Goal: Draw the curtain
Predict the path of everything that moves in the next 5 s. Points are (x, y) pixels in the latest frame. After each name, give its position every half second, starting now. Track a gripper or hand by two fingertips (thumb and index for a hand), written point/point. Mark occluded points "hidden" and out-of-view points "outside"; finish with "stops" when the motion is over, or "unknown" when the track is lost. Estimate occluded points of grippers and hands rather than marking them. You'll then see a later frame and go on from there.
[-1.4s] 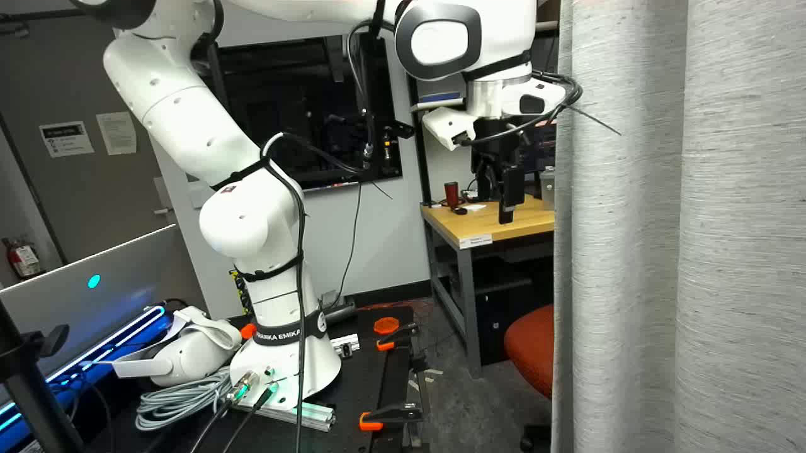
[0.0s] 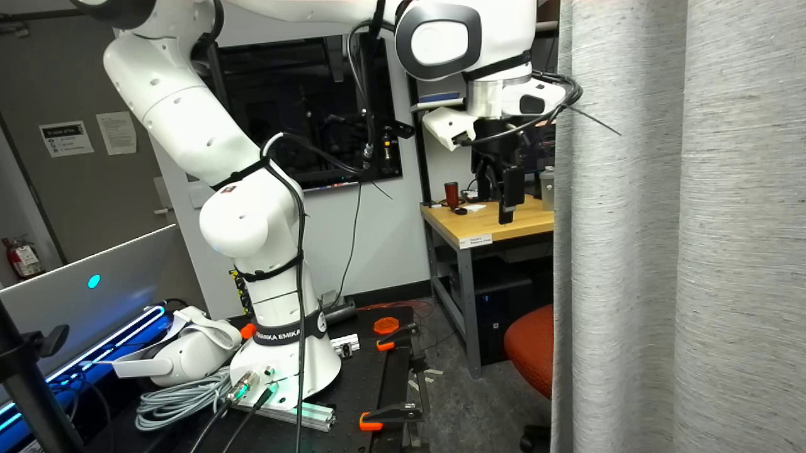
gray curtain: (681, 226) (681, 226) (681, 226) (681, 226) (681, 226) (681, 226) (681, 226) (682, 226) (684, 226) (690, 226) (700, 226)
gripper: (505, 221)/(485, 200) (512, 222)/(491, 201) (543, 218)/(517, 201) (568, 171)/(529, 172) (567, 50)/(521, 84) (564, 29)/(518, 70) (569, 20)/(524, 62) outside/(554, 19) outside outside outside/(677, 4)

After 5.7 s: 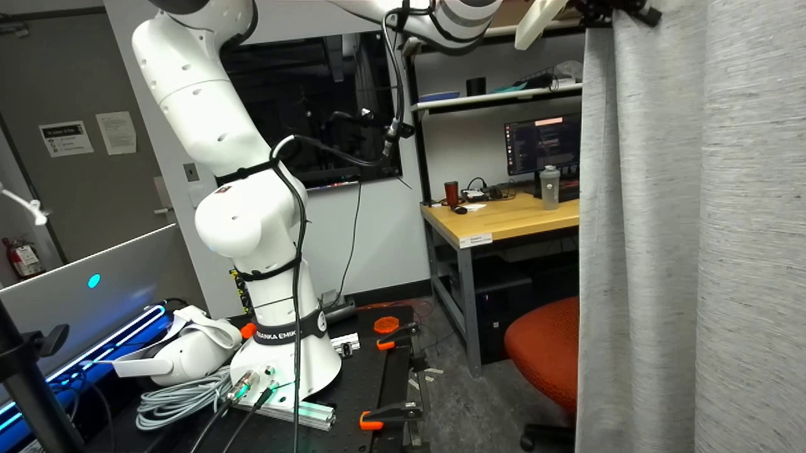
gray curtain: (694, 226) (681, 225) (668, 224) (657, 224) (648, 223) (641, 222) (634, 222) stops
human hand: outside outside (176, 159)/(194, 152) (194, 163)/(209, 158) (201, 168)/(215, 162) (197, 172)/(211, 166) (189, 175)/(203, 168) (194, 171)/(208, 165) (192, 168)/(207, 162) (143, 187)/(164, 190) outside
gripper: (656, 20)/(655, 21) (577, 36)/(577, 37) (540, 45)/(540, 45) (519, 56)/(518, 56) (499, 64)/(498, 64) (483, 71)/(483, 71) (461, 79)/(460, 79) (450, 83)/(449, 83) (455, 82)/(455, 82) stops

